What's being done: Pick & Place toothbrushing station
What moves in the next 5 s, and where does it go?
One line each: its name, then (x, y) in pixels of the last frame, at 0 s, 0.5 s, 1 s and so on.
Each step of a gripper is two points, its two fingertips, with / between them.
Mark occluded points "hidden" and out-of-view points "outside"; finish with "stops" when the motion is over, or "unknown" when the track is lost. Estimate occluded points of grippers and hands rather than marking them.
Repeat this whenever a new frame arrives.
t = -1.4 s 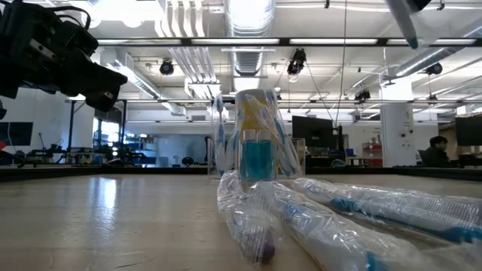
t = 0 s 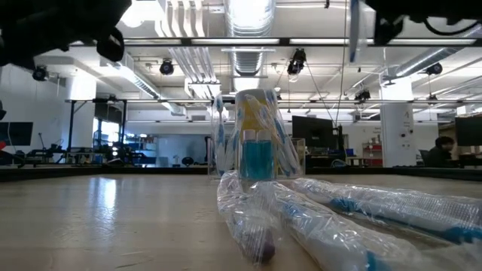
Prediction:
wrapped blue and white toothbrush: (355, 17) (301, 17) (247, 17) (231, 17) (226, 18) (225, 18) (225, 18) (213, 16) (177, 13) (147, 15) (132, 19)
robot's left gripper: (137, 14)/(136, 12) (177, 2)/outside (211, 1)/outside outside outside outside outside outside outside outside outside
robot's right gripper: outside outside outside outside outside outside outside outside/(221, 1) outside outside (359, 22)/(359, 22)

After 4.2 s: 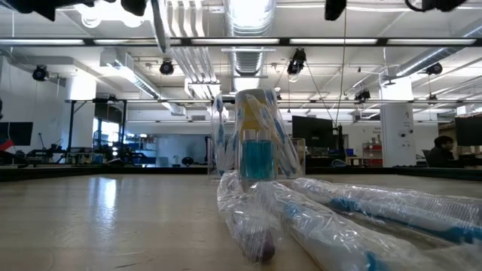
wrapped blue and white toothbrush: (157, 11) (140, 17) (128, 20) (156, 18) (197, 51) (224, 103) (225, 124) (225, 130) stops
robot's left gripper: outside outside (130, 1)/outside outside (219, 37)/(219, 36) (229, 84)/(229, 83) (231, 111)/(231, 111) (231, 116)/(232, 114) (231, 113)/(233, 108) (222, 79)/(223, 70) (172, 43)/(168, 39)
robot's right gripper: outside (343, 7)/(343, 7) (364, 27)/(364, 27) (362, 43)/(362, 43) (362, 39)/(362, 39) (362, 39)/(362, 39) (362, 40)/(362, 40) (361, 43)/(361, 43) (361, 45)/(361, 45) (361, 47)/(361, 47) (361, 49)/(361, 50)

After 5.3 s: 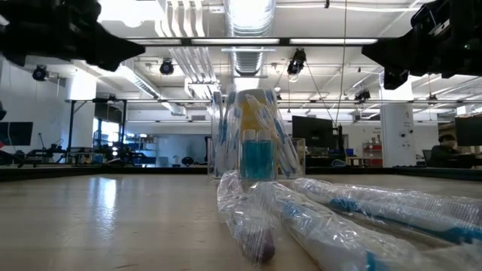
robot's left gripper: (144, 46)/(143, 46) (127, 65)/(127, 64) (126, 75)/(125, 75) (126, 78)/(125, 77) stops
robot's right gripper: (361, 50)/(361, 50) (358, 54)/(358, 54) (357, 56)/(357, 56) (357, 56)/(357, 56) (357, 57)/(357, 57) (353, 26)/(353, 26) (334, 32)/(334, 32) (370, 46)/(370, 46) (401, 54)/(406, 76) (434, 140)/(453, 154) outside

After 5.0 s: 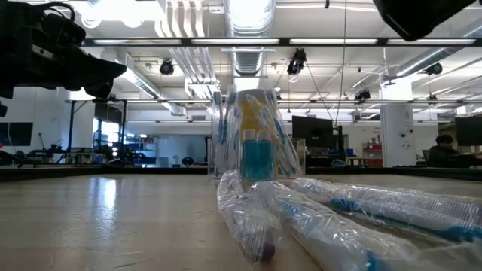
wrapped grey and white toothbrush: hidden hidden hidden hidden (377, 29) (349, 6) (378, 15) (380, 23) (339, 23) (287, 54) (280, 101)
wrapped teal and white toothbrush: (393, 209) (393, 209) (393, 209) (386, 210) (369, 220) stops
robot's left gripper: (125, 79)/(124, 79) (125, 79)/(124, 79) (125, 82)/(124, 82) (124, 83)/(124, 83) (124, 84)/(123, 84) (123, 86)/(123, 86) (124, 87)/(124, 86) (124, 87)/(124, 86) (127, 89)/(126, 89) (126, 93)/(125, 92) (125, 95)/(125, 95)
robot's right gripper: outside outside outside outside (353, 25)/(353, 26) outside outside (383, 26)/(383, 26) (335, 16)/(335, 16) (281, 57)/(281, 57) (275, 98)/(276, 98)

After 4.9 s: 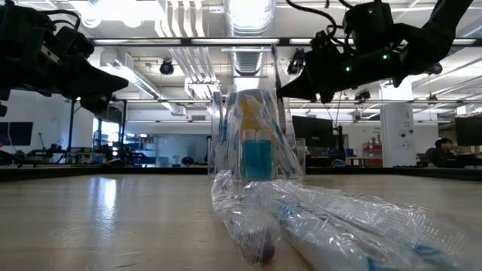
wrapped grey and white toothbrush: (279, 95) (280, 123) (279, 132) stops
wrapped teal and white toothbrush: (369, 220) (369, 220) (369, 220) (369, 220) (369, 220) (369, 220) (369, 220) (370, 220) (370, 220) (380, 216) (395, 210)
robot's right gripper: (275, 92)/(275, 93) (277, 121)/(277, 121) (280, 138)/(280, 138) (285, 122)/(290, 124) (302, 46)/(303, 59) (326, 10)/(323, 31) (285, 106)/(298, 126) (284, 163)/(310, 171) (299, 184)/(324, 187) (350, 208)/(364, 198) (335, 141)/(353, 147)

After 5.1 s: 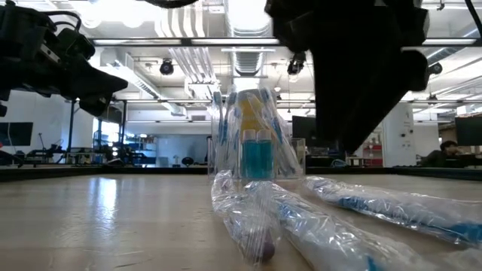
wrapped teal and white toothbrush: (398, 209) (398, 208) (387, 191) (328, 113) (268, 34) (239, 20) (228, 21) (223, 20) stops
robot's left gripper: (125, 95)/(124, 95) (124, 97)/(124, 96) (124, 97)/(124, 96) (124, 97)/(124, 96) (122, 94)/(121, 93) (129, 75)/(119, 67) (143, 65)/(129, 51) (175, 47)/(162, 31) (215, 25)/(203, 7) (236, 25)/(227, 7) (230, 10)/(228, 8)
robot's right gripper: (328, 145)/(349, 154) (352, 231)/(370, 222) (360, 218)/(364, 214) (310, 99)/(310, 99) outside (225, 4)/(226, 4) outside outside outside stops

